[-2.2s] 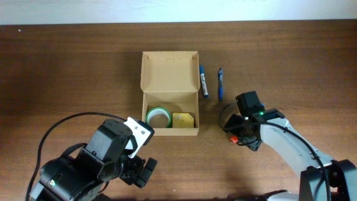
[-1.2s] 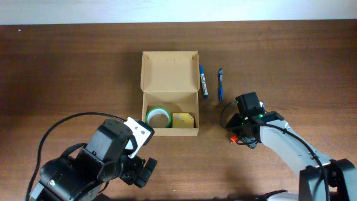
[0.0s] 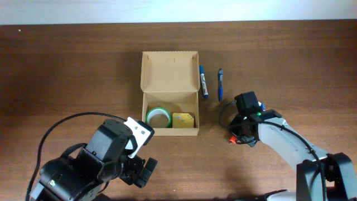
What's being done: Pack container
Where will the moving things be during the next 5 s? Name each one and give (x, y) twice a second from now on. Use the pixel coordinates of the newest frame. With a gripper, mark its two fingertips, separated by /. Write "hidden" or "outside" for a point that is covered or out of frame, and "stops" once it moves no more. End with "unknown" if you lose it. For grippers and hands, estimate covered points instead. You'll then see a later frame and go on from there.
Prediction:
orange utility knife: (239, 131) (241, 108) (231, 77) (194, 85) (179, 95) (172, 102) hidden hidden hidden hidden (170, 107)
robot's right gripper: (236, 133)/(239, 134) (237, 114)/(239, 116) (225, 79)/(228, 79) (189, 91)/(192, 90) (178, 97)/(180, 95) (173, 103)/(173, 100) (172, 106)/(172, 103) (169, 102)/(169, 100) (168, 103)/(168, 100) (169, 103)/(168, 98) (169, 104)/(168, 96)

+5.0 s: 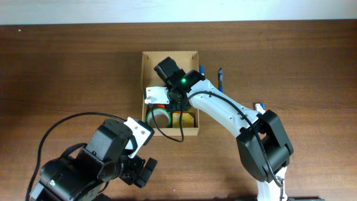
blue and white marker: (204, 82) hidden hidden (204, 82) (204, 82) (204, 82) (204, 82) (204, 82) (206, 81) (209, 80) (213, 80)
robot's right gripper: (169, 104)/(168, 96) (169, 100)/(170, 92) (172, 84)/(177, 72) (213, 65)/(224, 57) (209, 78)/(219, 73) (201, 81)/(210, 77) (197, 81)/(206, 78) (196, 83)/(204, 80) (194, 84)/(202, 81) (196, 88)/(204, 86) (199, 80)/(208, 77)

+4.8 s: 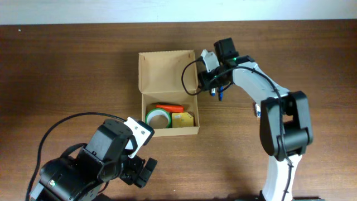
blue and white marker: (211, 80) (215, 79) (213, 80) (213, 80) (214, 80) (213, 80) (212, 80) (215, 78) (219, 75) (224, 71) (229, 77)
robot's right gripper: (197, 84)/(206, 81) (208, 77)/(217, 75) (213, 74)/(223, 72) (212, 72)/(221, 71) (208, 78)/(218, 76) (208, 81)/(217, 79) (211, 83)/(214, 82) (212, 83)/(213, 83) (216, 70)/(216, 70) (224, 69)/(224, 69) (231, 82)/(231, 82)

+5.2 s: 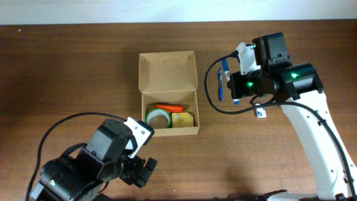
blue and white marker: (230, 82) (213, 83) (193, 93) (180, 99) (170, 103) stops
robot's right gripper: (231, 85)/(231, 85) (213, 88)/(213, 88) (197, 94)/(197, 94) (184, 99)/(184, 99) (173, 101)/(173, 101) (171, 99)/(170, 98) (170, 100)/(169, 95) (170, 99)/(170, 95) (172, 86)/(173, 82) (213, 66)/(216, 64) (227, 68)/(234, 67)

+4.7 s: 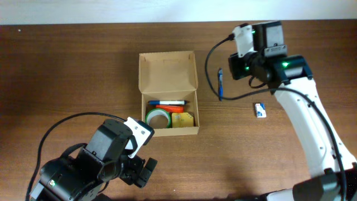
blue ballpoint pen: (220, 84) (220, 84) (220, 84) (220, 84) (220, 84) (220, 84) (222, 84) (223, 85) (226, 72) (216, 71) (198, 84)
robot's right gripper: (230, 61)/(235, 59) (223, 72)/(230, 71) (221, 76)/(228, 76) (219, 78)/(226, 79) (218, 80)/(224, 80) (219, 82)/(225, 82) (222, 84)/(222, 84) (223, 87)/(223, 87) (229, 70)/(229, 70) (202, 72)/(202, 72) (171, 97)/(171, 97)

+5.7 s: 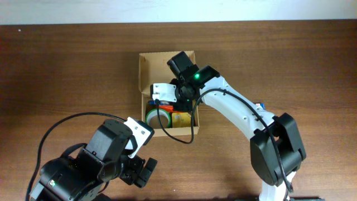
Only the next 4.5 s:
robot's right gripper: (171, 103)/(171, 102) (169, 98)/(169, 98) (169, 98)/(169, 97) (170, 100)/(170, 94) (175, 93)/(175, 93) (214, 87)/(214, 87) (260, 83)/(262, 83) (257, 103)/(270, 101) (255, 108)/(271, 107) (251, 112)/(267, 110)

